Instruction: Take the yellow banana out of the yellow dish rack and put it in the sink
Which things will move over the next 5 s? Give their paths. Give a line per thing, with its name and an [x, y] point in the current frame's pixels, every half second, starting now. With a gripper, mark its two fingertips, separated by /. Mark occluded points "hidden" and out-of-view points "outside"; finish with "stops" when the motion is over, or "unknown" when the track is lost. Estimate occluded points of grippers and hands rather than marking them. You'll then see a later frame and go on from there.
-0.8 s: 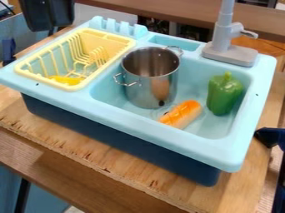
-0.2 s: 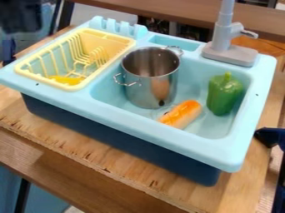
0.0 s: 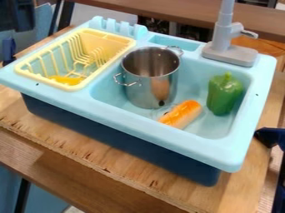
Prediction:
yellow banana: [66, 81] [66, 81] [66, 81] [66, 81] [66, 80] [66, 77] [61, 48] [54, 6] [130, 32] [156, 72] [168, 78]
black robot gripper: [4, 30]/[25, 31] [36, 42]/[53, 48] [50, 45]/[62, 58] [61, 63]/[70, 76] [58, 72]/[69, 84] [57, 75]/[67, 87] [55, 50]/[65, 61] [61, 6]/[73, 12] [122, 38]/[140, 48] [153, 75]/[173, 87] [165, 80]/[184, 91]

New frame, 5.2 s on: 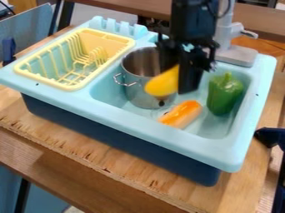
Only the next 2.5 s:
yellow banana: [173, 80] [183, 94] [187, 100] [190, 112] [195, 121] [198, 128]
black robot gripper: [169, 83]/[188, 92] [178, 96]/[199, 106] [181, 102]/[203, 112] [183, 114]/[205, 125] [185, 124]/[207, 135] [186, 130]/[207, 142]

